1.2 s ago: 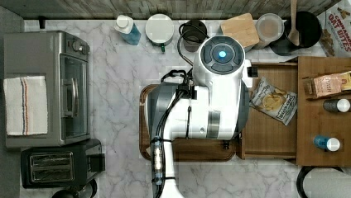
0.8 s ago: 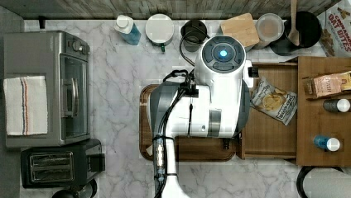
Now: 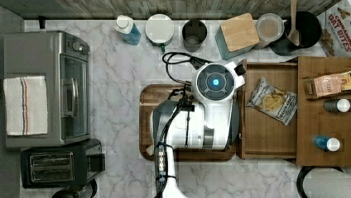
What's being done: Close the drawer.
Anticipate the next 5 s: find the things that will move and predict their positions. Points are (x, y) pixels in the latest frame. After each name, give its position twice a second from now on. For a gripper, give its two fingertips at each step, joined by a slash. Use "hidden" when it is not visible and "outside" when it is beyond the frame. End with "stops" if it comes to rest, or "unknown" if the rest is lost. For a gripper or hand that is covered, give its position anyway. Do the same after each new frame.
wooden drawer with black handle: (270, 109) (270, 109) (270, 109) (270, 109) (270, 109) (285, 109) (300, 109) (315, 109) (318, 109) stops
gripper: (206, 93)/(201, 92) (207, 97)/(202, 96) (203, 106)/(199, 106) (208, 111)/(204, 111) (222, 112)/(218, 113) (238, 113)/(234, 113) (261, 111)/(256, 111) (275, 109)/(271, 110) stops

